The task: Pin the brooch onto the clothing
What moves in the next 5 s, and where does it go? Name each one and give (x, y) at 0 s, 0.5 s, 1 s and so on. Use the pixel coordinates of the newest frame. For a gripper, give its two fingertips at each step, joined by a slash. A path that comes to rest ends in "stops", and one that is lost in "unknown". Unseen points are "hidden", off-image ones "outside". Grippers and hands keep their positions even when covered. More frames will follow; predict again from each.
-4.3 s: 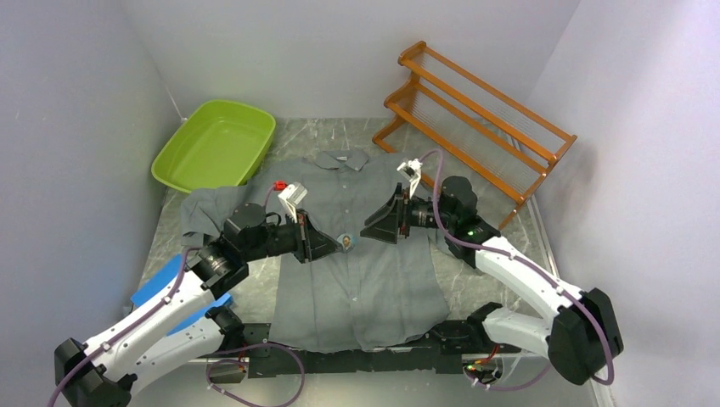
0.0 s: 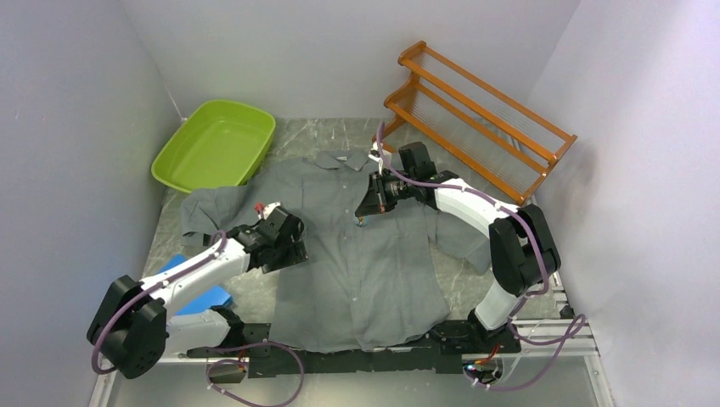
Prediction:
robot's left gripper: (280, 266)/(303, 259) (275, 280)/(286, 277) (264, 288)/(264, 288) (264, 277)/(287, 267) (278, 283)/(291, 278) (277, 283)/(277, 283) (253, 285)/(281, 273) (273, 272)/(302, 263) (283, 276)/(311, 269) stops
robot's right gripper: (356, 213)/(357, 213) (356, 211)/(357, 211) (359, 207)/(359, 207) (360, 206)/(361, 205) (360, 206)/(361, 206) (360, 206)/(361, 206) (359, 205)/(359, 205) (351, 199)/(351, 199) (348, 213)/(348, 213) (352, 215)/(352, 216) (356, 214)/(360, 215)

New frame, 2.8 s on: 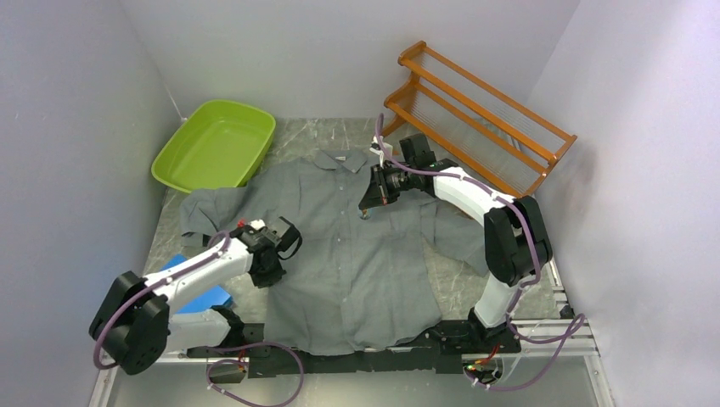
small round brooch: (363, 214) (357, 206) (353, 211) (357, 215) (360, 219) (361, 218) (360, 218) (371, 214) (379, 210) (382, 204) (385, 198)
robot's left gripper: (267, 284)/(270, 282) (265, 271)/(294, 260) (281, 273)/(309, 265) (282, 280)/(310, 273) (282, 280)/(310, 274) (282, 280)/(310, 274) (280, 281)/(309, 275) (278, 281)/(307, 275) (280, 269)/(309, 265) (302, 250)/(331, 249) (334, 223)/(359, 225)
robot's right gripper: (360, 206)/(361, 206) (353, 199)/(354, 199) (348, 205)/(349, 205) (348, 216)/(348, 217) (356, 215)/(358, 216) (360, 213)/(362, 213) (361, 212)/(361, 212) (372, 208)/(372, 208) (380, 202)/(380, 202) (374, 201)/(375, 201) (385, 187)/(385, 187)

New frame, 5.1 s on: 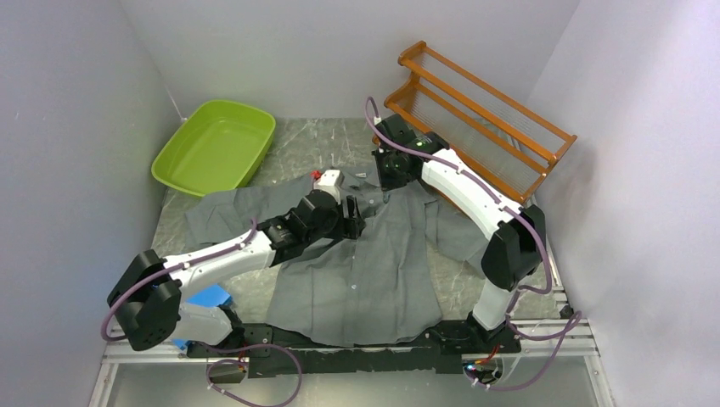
robot's left gripper: (340, 221)/(364, 223) (364, 203)/(383, 206) (379, 202)/(398, 207) (373, 222)/(389, 226) (377, 224)/(377, 224) (371, 224)/(371, 224) (360, 225)/(378, 228) (381, 211)/(402, 218) (388, 204)/(402, 206) (398, 202)/(400, 202) (396, 203)/(396, 203)
robot's right gripper: (385, 188)/(386, 188) (389, 192)/(390, 192) (396, 191)/(396, 190) (397, 191)/(398, 191) (397, 195)/(397, 195) (398, 194)/(399, 194) (397, 194)/(397, 194) (397, 194)/(398, 194) (397, 194)/(398, 194) (397, 193)/(398, 193) (389, 191)/(404, 188)

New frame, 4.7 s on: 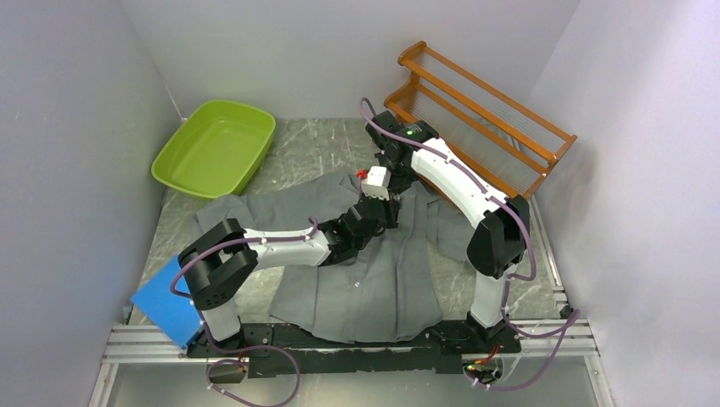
small round brooch: (397, 198) (394, 199) (380, 192) (381, 194) (382, 196) (383, 197) (383, 197) (378, 195) (372, 204) stops
robot's left gripper: (399, 202)/(399, 202) (393, 205)/(393, 205) (380, 199)/(380, 199) (378, 202)/(378, 202) (380, 202)/(380, 202) (381, 202)/(381, 202) (382, 201)/(382, 201) (374, 198)/(374, 198) (368, 208)/(368, 208) (373, 211)/(373, 211) (373, 212)/(373, 212)
robot's right gripper: (397, 192)/(398, 192) (384, 183)/(413, 178) (387, 195)/(410, 188) (388, 203)/(404, 195) (389, 203)/(401, 197) (390, 204)/(396, 201) (392, 206)/(395, 205) (388, 197)/(411, 182) (381, 201)/(389, 186) (376, 203)/(378, 195) (376, 201)/(376, 199)

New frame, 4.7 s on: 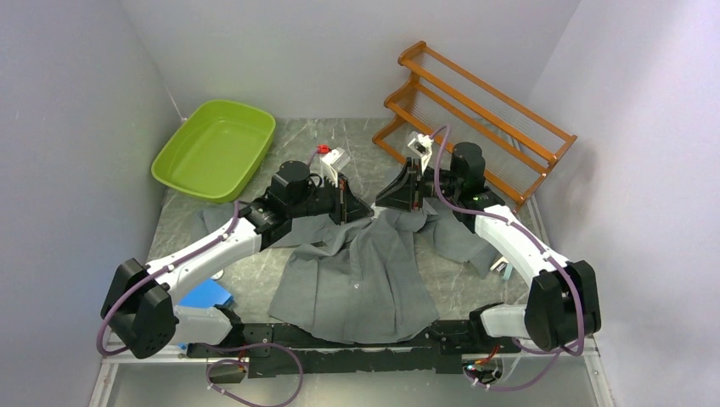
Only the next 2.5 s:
robot's right gripper: (376, 202)/(376, 197) (375, 202)/(375, 198) (376, 199)/(376, 198) (377, 195)/(377, 194) (379, 208)/(382, 185) (384, 220)/(385, 199)

